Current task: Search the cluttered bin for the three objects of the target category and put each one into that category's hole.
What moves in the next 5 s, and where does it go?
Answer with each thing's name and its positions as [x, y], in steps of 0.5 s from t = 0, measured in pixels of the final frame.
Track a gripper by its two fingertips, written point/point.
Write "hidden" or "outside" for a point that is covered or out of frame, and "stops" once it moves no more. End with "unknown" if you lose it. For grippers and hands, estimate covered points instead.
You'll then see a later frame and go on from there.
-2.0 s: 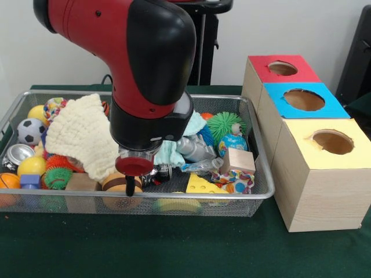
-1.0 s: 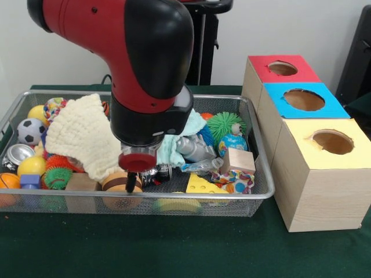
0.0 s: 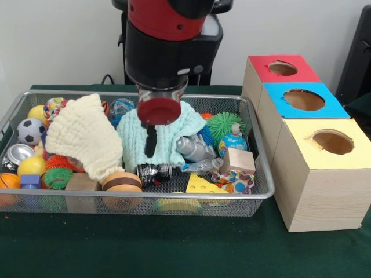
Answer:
toy hamburger: [122, 191] [122, 191] [122, 191] [122, 191] [121, 191] [118, 191] [112, 191] [105, 191] stops
brown wooden cube: [82, 192] [82, 192] [82, 192] [82, 192] [82, 192] [80, 192] [75, 192] [68, 192] stops
small green spiky ball: [59, 179] [59, 179] [59, 179] [59, 179] [59, 179] [58, 179] [55, 179] [50, 177] stops
gripper: [146, 141]/[143, 120] [130, 185]/[126, 165] [139, 181]/[135, 163] [136, 176]/[132, 158] [133, 185]/[128, 167] [134, 189]/[130, 172] [126, 192]/[121, 175] [117, 194]/[113, 179] [117, 190]/[117, 190] stops

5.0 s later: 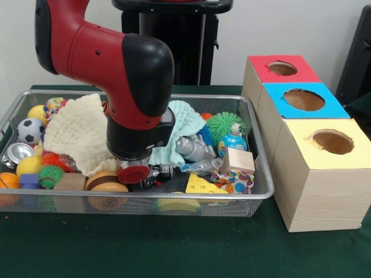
brown wooden cube: [70, 192] [75, 193] stops
gripper: [118, 189]/[118, 189] [124, 177]/[124, 177] [124, 145]/[124, 145] [123, 144]/[123, 144] [126, 150]/[126, 150] [129, 154]/[129, 154] [128, 159]/[128, 159] [124, 159]/[124, 159] stops

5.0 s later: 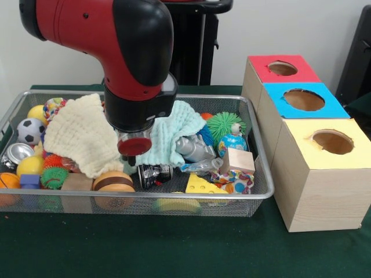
gripper: [123, 159]/[123, 159] [121, 163]/[121, 163] [120, 169]/[120, 169] [122, 175]/[122, 174] [122, 186]/[118, 168] [121, 187]/[117, 169] [124, 190]/[119, 172] [141, 186]/[135, 168] [148, 177]/[140, 158] [159, 180]/[149, 161] [147, 197]/[137, 179]

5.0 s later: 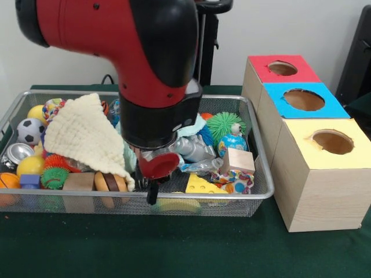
gripper: [147, 197]/[137, 179] [142, 196]/[129, 180] [159, 179]/[143, 163] [153, 180]/[135, 166] [136, 190]/[114, 180] [172, 187]/[148, 183] [194, 184]/[170, 182] [175, 178]/[152, 176] [152, 168]/[130, 165] [148, 168]/[125, 166] [149, 183]/[126, 180]

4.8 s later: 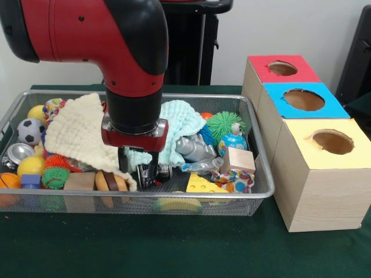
toy hamburger: [112, 188] [110, 189] stops
cream knitted cloth: [88, 138] [91, 143] stops
gripper: [147, 175]/[124, 172] [150, 195]/[128, 193] [145, 208]/[122, 207] [143, 200]/[120, 200] [136, 194]/[112, 194] [137, 193]/[113, 192] [136, 191]/[112, 190] [126, 179]/[101, 178] [115, 174]/[88, 172] [116, 185]/[91, 183] [121, 205]/[95, 204]

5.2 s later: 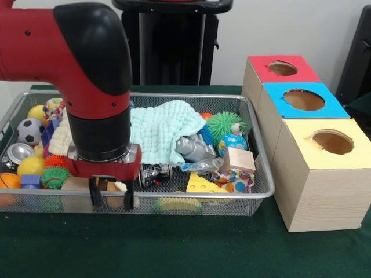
toy hamburger: [107, 190] [107, 190] [107, 190] [107, 190] [107, 190] [107, 190] [108, 189] [107, 190] [107, 191] [106, 184] [106, 181]
cream knitted cloth: [93, 145] [93, 145] [93, 145] [93, 145] [93, 145] [93, 145] [95, 147] [96, 150] [96, 152] [100, 154] [101, 155]
gripper: [123, 208]/[98, 207] [125, 210]/[100, 209] [125, 200]/[100, 200] [130, 180]/[105, 180] [128, 174]/[103, 174] [116, 174]/[92, 173] [114, 180]/[90, 180] [112, 201]/[87, 200] [111, 202]/[87, 200] [95, 200]/[86, 199] [88, 199]/[88, 199]

